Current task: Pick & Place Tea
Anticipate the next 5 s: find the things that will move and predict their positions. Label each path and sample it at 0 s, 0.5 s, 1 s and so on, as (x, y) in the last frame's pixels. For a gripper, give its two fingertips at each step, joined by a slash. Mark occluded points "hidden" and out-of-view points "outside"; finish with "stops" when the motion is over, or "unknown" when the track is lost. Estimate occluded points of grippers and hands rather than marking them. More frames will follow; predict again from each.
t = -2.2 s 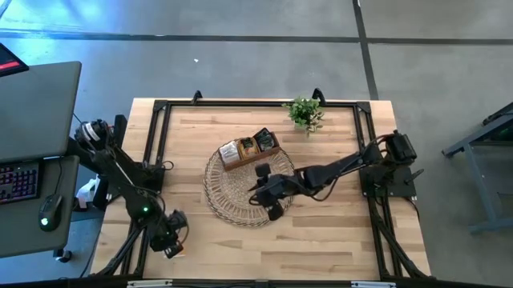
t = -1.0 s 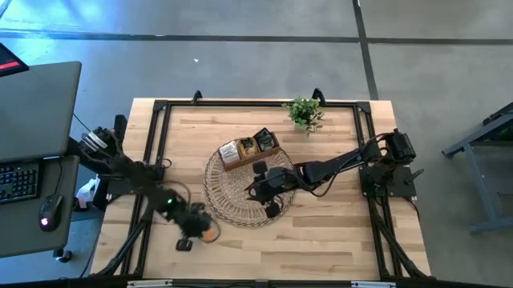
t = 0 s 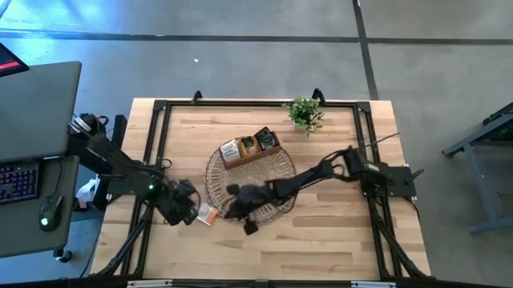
robot's left gripper: (196, 205)/(196, 205) (197, 207)/(197, 207) (198, 212)/(198, 212) (197, 212)/(199, 217) (191, 200)/(195, 205) (195, 207)/(199, 211) stops
robot's right gripper: (225, 219)/(225, 218) (217, 217)/(217, 217) (217, 219)/(217, 219) (217, 219)/(217, 219) (214, 219)/(214, 219) stops

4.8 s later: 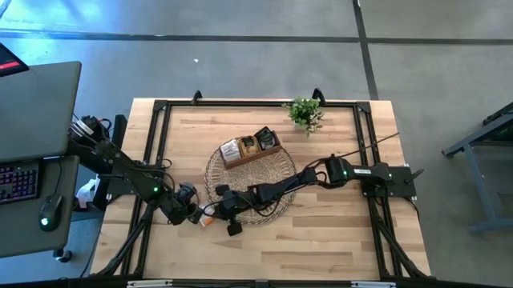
white and orange tea packet: (207, 216) (208, 217) (207, 181) (225, 157) (231, 152) stops
robot's left gripper: (198, 212)/(200, 213) (199, 212)/(199, 212) (200, 178)/(200, 178) (217, 151)/(217, 151) (223, 151)/(223, 151) (224, 154)/(225, 155) (218, 150)/(222, 155) (191, 145)/(196, 151) (203, 156)/(204, 163) (199, 153)/(201, 159) (204, 162)/(205, 169)
robot's right gripper: (215, 216)/(215, 216) (215, 214)/(215, 212) (232, 182)/(231, 180) (257, 175)/(257, 174) (266, 182)/(265, 180) (269, 179)/(269, 178) (266, 173)/(266, 171) (289, 169)/(289, 167) (315, 166)/(315, 164) (325, 163)/(325, 161) (324, 161)/(324, 160)

